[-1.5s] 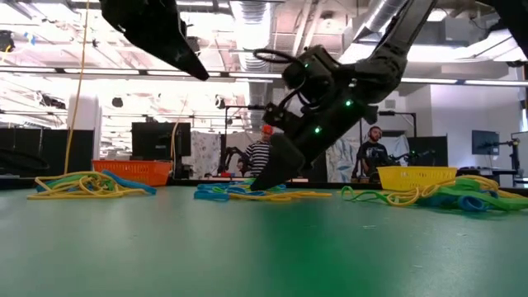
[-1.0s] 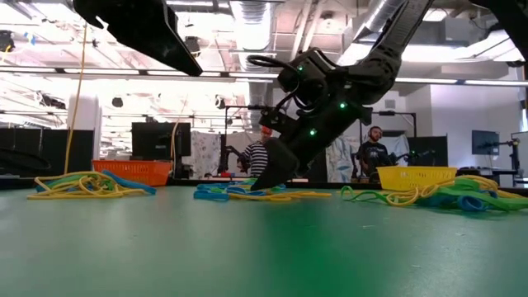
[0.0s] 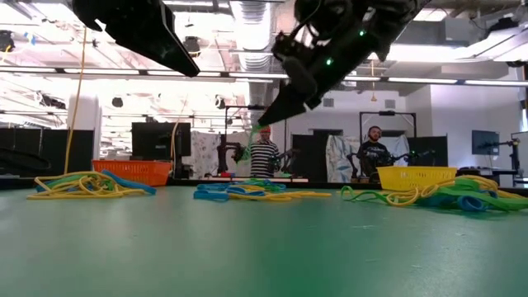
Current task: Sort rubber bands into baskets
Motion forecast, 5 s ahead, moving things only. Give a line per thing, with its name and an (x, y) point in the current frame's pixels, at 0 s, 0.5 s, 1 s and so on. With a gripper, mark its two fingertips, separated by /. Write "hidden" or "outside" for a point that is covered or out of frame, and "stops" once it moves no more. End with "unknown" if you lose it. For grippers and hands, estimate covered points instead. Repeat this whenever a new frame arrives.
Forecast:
green rubber band: (250, 144) (248, 115) (246, 86) (245, 87) (241, 86) (232, 82) (194, 94) (157, 128) hidden hidden hidden
robot's left gripper: (198, 73)/(197, 74) (210, 78)/(214, 80) (241, 84)/(246, 76) (244, 89)/(251, 82) (252, 83)/(252, 82) (240, 91)/(240, 91) (190, 95)/(190, 95) (155, 131)/(155, 131) (133, 168)/(133, 169) (132, 159)/(139, 162) (158, 118)/(164, 117)
robot's right gripper: (261, 124)/(261, 124) (259, 83)/(259, 83) (260, 67)/(260, 67) (259, 65)/(259, 65) (259, 65)/(259, 65) (262, 70)/(263, 72) (280, 97)/(284, 99) (299, 121)/(300, 121) (306, 126)/(306, 126) (305, 126)/(305, 126) (310, 131)/(310, 131)

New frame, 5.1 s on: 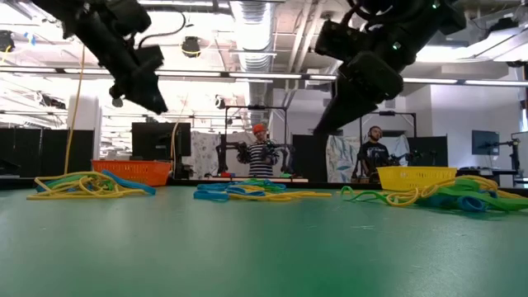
blue rubber band: (212, 196) (212, 196) (212, 196) (212, 196) (212, 196) (212, 196) (210, 195) (220, 190) (261, 135) (357, 113) (473, 86)
robot's left gripper: (162, 111)/(167, 109) (174, 97)/(175, 91) (193, 99)/(190, 91) (203, 114)/(201, 110) (198, 102)/(195, 98) (191, 107)/(189, 105) (184, 108)/(182, 106) (186, 107)/(184, 105) (188, 105)/(187, 103) (188, 104)/(187, 103) (193, 104)/(193, 106)
robot's right gripper: (316, 136)/(315, 135) (354, 161)/(351, 157) (307, 131)/(302, 135) (247, 156)/(247, 155) (222, 177)/(225, 174) (210, 171)/(212, 170) (217, 205)/(219, 202) (229, 203)/(229, 203) (262, 111)/(262, 111) (357, 103)/(357, 103) (483, 63)/(483, 63)

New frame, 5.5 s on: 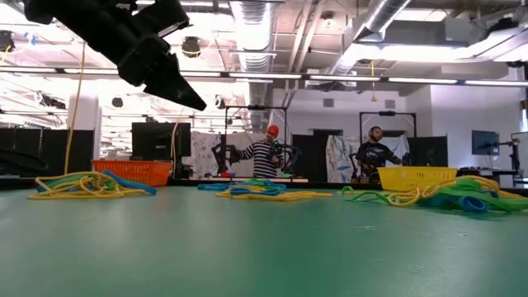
robot's left gripper: (205, 106)/(206, 108) (206, 106)/(208, 106) (207, 106)/(208, 107) (209, 111)/(212, 112) (212, 114)/(214, 115) (210, 120)/(212, 121) (208, 125)/(210, 126) stops
robot's right gripper: outside outside outside outside (453, 97)/(451, 97) (388, 130)/(392, 129) (373, 163)/(378, 162) (372, 198)/(376, 195) (372, 193)/(372, 193) (375, 179)/(377, 178) (366, 195)/(374, 193)

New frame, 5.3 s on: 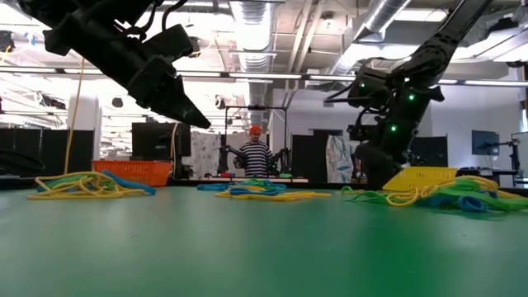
yellow rubber band: (365, 192) (370, 179) (376, 166) (392, 146) (399, 143) (402, 153) (405, 163) hidden hidden hidden hidden
robot's right gripper: (373, 204)/(375, 203) (368, 175)/(368, 175) (378, 136)/(378, 136) (390, 101)/(390, 101) (397, 111)/(397, 111) (403, 137)/(403, 137) (408, 151)/(409, 151) (408, 157)/(413, 155) (390, 165)/(400, 163) (362, 159)/(368, 158) (325, 158)/(325, 159)

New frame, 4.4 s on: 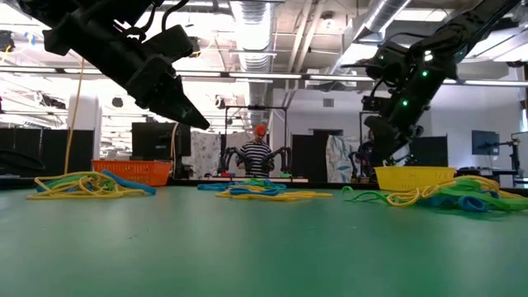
yellow rubber band: (306, 195) (306, 195) (306, 195) (306, 195) (318, 194) (349, 193) (379, 192) (385, 191) stops
robot's right gripper: (370, 162)/(377, 161) (332, 152)/(332, 154) (307, 179)/(307, 178) (300, 199)/(300, 197) (302, 176)/(302, 176) (325, 111)/(325, 111) (374, 95)/(374, 95) (380, 118)/(381, 118) (376, 159)/(381, 159) (377, 192)/(384, 190) (380, 196)/(380, 196)

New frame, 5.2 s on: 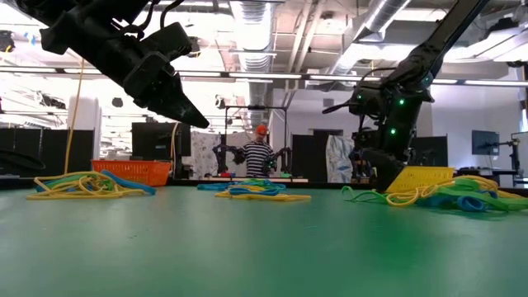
yellow rubber band: (385, 191) (383, 191) (383, 191) (383, 191) (381, 189) (371, 179) (383, 191) (383, 191) (383, 191) (380, 182) (375, 166)
robot's right gripper: (378, 194)/(378, 194) (371, 144)/(371, 144) (372, 174)/(377, 172) (372, 198)/(379, 194) (373, 196)/(373, 196) (369, 156)/(369, 156) (380, 150)/(382, 150) (367, 184)/(375, 181) (373, 200)/(376, 198) (372, 182)/(372, 182) (379, 139)/(379, 139)

